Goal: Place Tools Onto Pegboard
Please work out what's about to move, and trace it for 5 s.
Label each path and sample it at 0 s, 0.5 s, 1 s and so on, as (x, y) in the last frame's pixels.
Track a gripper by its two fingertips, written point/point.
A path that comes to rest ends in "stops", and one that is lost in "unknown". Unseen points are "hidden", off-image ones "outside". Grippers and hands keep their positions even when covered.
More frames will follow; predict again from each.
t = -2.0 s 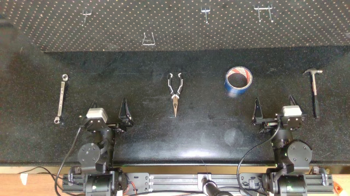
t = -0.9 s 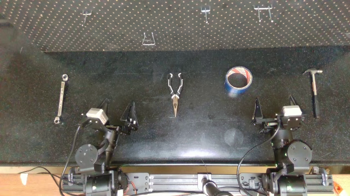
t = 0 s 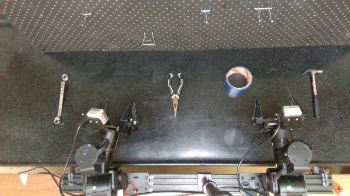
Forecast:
left gripper: (108, 98)/(134, 101) (108, 98)/(134, 101) (108, 98)/(134, 101) (108, 98)/(134, 101) (108, 98)/(134, 101) (101, 99)/(129, 101) (70, 103)/(97, 98) (48, 109)/(67, 104) (56, 103)/(71, 102) (58, 95)/(73, 95) (58, 91)/(73, 92)

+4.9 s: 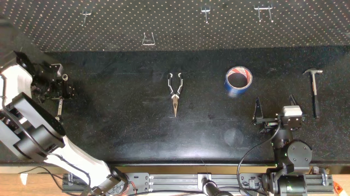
silver box-end wrench: (61, 99) (61, 99) (61, 99) (62, 98) (63, 98) (65, 97) (67, 95) (75, 83) (83, 67) (91, 51) (92, 52)
left gripper: (59, 91)/(73, 92) (58, 91)/(72, 93) (60, 90)/(74, 91) (60, 91)/(68, 91) (61, 91)/(65, 91) (62, 91)/(67, 91) (64, 91)/(68, 90) (70, 78)/(75, 77) (78, 62)/(83, 61) (86, 46)/(91, 45) (87, 47)/(92, 46)

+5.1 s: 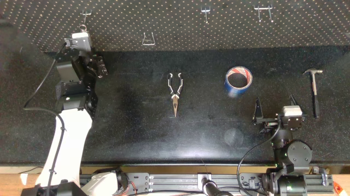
silver box-end wrench: (92, 52) (91, 48) (93, 44) (96, 32) stops
left gripper: (87, 47)/(92, 46) (86, 43)/(91, 42) (89, 38)/(94, 38) (80, 39)/(105, 37) (93, 55)/(119, 52) (121, 74)/(148, 73) (162, 89)/(185, 89) (166, 79)/(190, 77) (167, 78)/(191, 76) (166, 79)/(191, 78) (166, 80)/(190, 79)

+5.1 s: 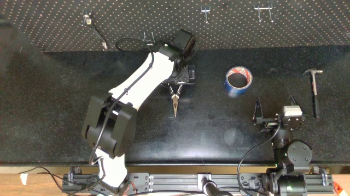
left gripper: (166, 80)/(190, 79) (166, 83)/(190, 82) (166, 85)/(189, 85) (166, 85)/(190, 85) (166, 84)/(190, 84) (166, 83)/(190, 83) (166, 82)/(190, 82) (166, 83)/(190, 83) (166, 83)/(190, 83) (168, 83)/(183, 83) (168, 83)/(183, 83)

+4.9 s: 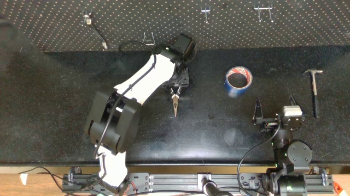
black and white needle-nose pliers: (175, 93) (175, 93) (174, 94) (154, 88) (139, 72) (135, 60) (130, 55) (130, 48) (131, 41) (137, 39) (139, 41)
left gripper: (168, 83)/(183, 83) (168, 83)/(183, 83) (167, 84)/(182, 84) (145, 76)/(162, 76) (128, 59)/(146, 58) (123, 43)/(142, 41) (117, 36)/(137, 33) (118, 28)/(138, 25) (119, 21)/(139, 17) (126, 20)/(144, 17) (129, 23)/(147, 20)

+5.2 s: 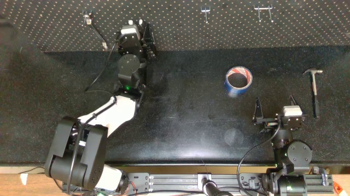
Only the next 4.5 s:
black and white needle-nose pliers: (141, 41) (141, 40) (150, 38) stops
left gripper: (130, 24)/(148, 22) (131, 23)/(148, 20) (126, 23)/(153, 19) (102, 49)/(133, 43) (85, 82)/(114, 73) (85, 104)/(111, 92) (91, 104)/(118, 96) (101, 100)/(131, 99) stops

